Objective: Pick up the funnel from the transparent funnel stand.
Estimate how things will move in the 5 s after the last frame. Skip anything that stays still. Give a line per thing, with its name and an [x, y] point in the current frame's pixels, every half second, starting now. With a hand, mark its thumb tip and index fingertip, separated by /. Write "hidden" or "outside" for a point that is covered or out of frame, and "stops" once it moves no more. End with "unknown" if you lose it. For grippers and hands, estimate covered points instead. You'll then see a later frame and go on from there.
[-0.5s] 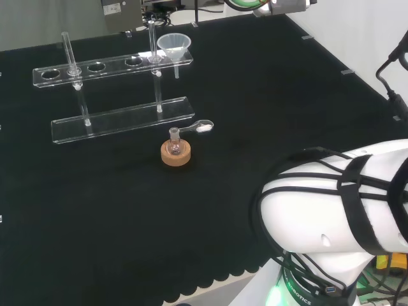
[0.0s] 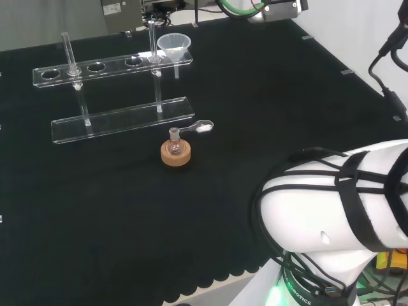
robot hand: outside outside outside outside [181, 15]/[183, 2] [173, 24]/[171, 10] [166, 40]/[165, 19] [161, 46]/[162, 25] [165, 51]/[166, 29] [164, 54]/[166, 31] [164, 57]/[167, 34]

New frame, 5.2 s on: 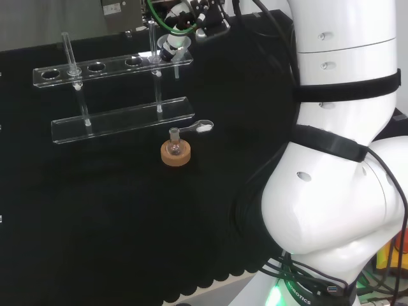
robot hand: [164, 58]/[168, 34] [164, 59]/[167, 35] [163, 62]/[167, 36] [164, 64]/[167, 37] [166, 62]/[168, 35] [166, 54]/[167, 29] [164, 46]/[166, 22] [165, 54]/[168, 29] [167, 61]/[170, 35] [169, 64]/[171, 37] [172, 61]/[172, 34]

